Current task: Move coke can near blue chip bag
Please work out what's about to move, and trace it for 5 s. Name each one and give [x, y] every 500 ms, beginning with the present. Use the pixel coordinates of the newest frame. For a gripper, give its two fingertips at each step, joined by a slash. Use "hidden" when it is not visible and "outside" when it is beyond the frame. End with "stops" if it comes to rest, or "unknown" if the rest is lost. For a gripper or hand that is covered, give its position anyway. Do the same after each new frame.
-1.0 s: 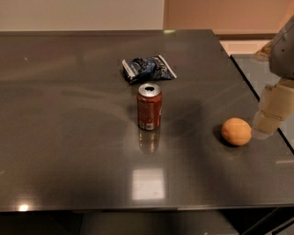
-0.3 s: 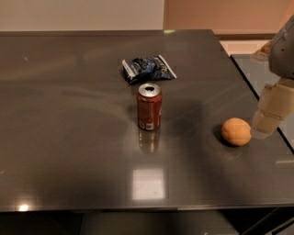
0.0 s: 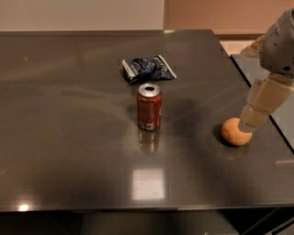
red coke can: [149, 107] [149, 107] [149, 107] [149, 107] [149, 107] [149, 107] [149, 107] [149, 107] [149, 107] [155, 102] [160, 97]
robot gripper: [246, 128]/[242, 53] [221, 124]/[219, 54] [197, 123]/[196, 59] [185, 121]/[186, 62] [177, 121]/[180, 66] [170, 121]/[172, 66] [163, 122]/[165, 69] [156, 123]/[158, 73] [150, 122]/[153, 78] [154, 113]/[159, 76] [158, 103]/[165, 74]

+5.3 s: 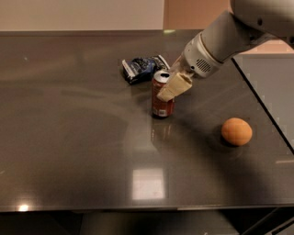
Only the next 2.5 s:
red coke can: [164, 94] [169, 82] [172, 77] [173, 76] [173, 73] [173, 73]
robot gripper: [161, 97]/[169, 72] [166, 85]/[174, 63] [169, 80]/[176, 59] [169, 77]/[176, 58] [170, 75]/[177, 56] [168, 78]/[177, 56]

